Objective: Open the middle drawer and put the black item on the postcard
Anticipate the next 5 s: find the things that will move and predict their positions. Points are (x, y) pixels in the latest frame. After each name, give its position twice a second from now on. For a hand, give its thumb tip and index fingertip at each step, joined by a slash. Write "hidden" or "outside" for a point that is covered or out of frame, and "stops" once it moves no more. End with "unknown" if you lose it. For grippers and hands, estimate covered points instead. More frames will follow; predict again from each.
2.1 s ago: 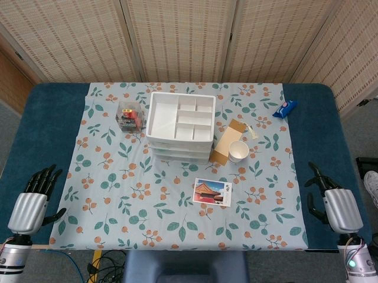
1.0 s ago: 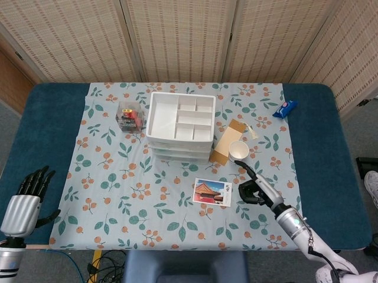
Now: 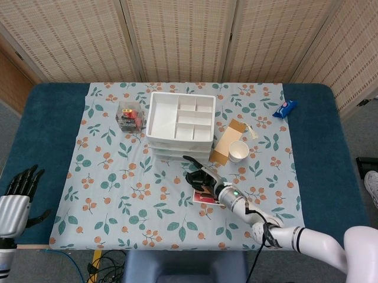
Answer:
translucent middle drawer: (181, 136) (181, 136) (181, 135) (180, 134) (179, 138) (179, 142) (179, 143) (179, 143) (179, 143) (179, 143) (178, 156)
green ball: hidden hidden hidden hidden (157, 148) (158, 150) (159, 152) (158, 152) (158, 152) (158, 153) (158, 167)
right robot hand: (187, 175)/(183, 156) (179, 172)/(175, 154) (174, 170)/(170, 153) (173, 170)/(169, 153) (172, 174)/(168, 156) (175, 181)/(169, 163) (181, 189)/(173, 169) (193, 187)/(183, 165) (199, 182)/(189, 161) (200, 180)/(190, 160) (204, 187)/(192, 174)

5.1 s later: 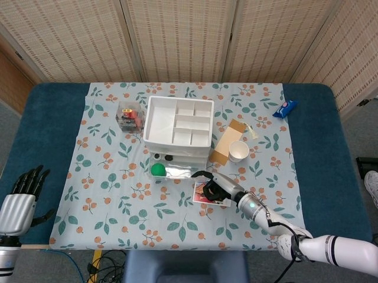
translucent middle drawer: (178, 159) (179, 169) stops
small black item: (169, 156) (169, 169) (167, 169) (168, 169) (169, 169) (168, 169) hidden hidden hidden hidden hidden
green ball: (158, 170) (159, 182) stops
left robot hand: (54, 210)/(49, 170) (57, 210)/(51, 170) (57, 210)/(51, 170) (54, 210)/(48, 170) (49, 211)/(43, 172) (47, 213)/(40, 172) (44, 213)/(36, 172) (42, 212)/(34, 172) stops
right robot hand: (204, 189)/(192, 176) (212, 198)/(198, 186) (213, 196)/(198, 183) (202, 187)/(187, 175) (188, 180)/(173, 167) (175, 179)/(164, 163) (171, 177)/(162, 164) (167, 176)/(159, 166) (168, 175)/(161, 166) stops

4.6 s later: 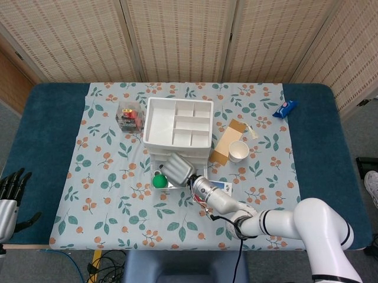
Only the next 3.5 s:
small black item: hidden hidden (196, 175) (207, 187) (215, 199) (216, 201) stops
left robot hand: (40, 213)/(31, 173) (40, 213)/(32, 173) (46, 211)/(38, 171) (51, 211)/(45, 171) (53, 212)/(48, 172) (54, 212)/(49, 172) (55, 211)/(50, 171) (59, 210)/(54, 171)
right robot hand: (167, 173)/(161, 167) (166, 173)/(160, 166) (188, 176)/(182, 166) (208, 189)/(202, 177) (216, 200)/(210, 188) (219, 203)/(211, 190) (228, 202)/(218, 189) (268, 196)/(262, 181)

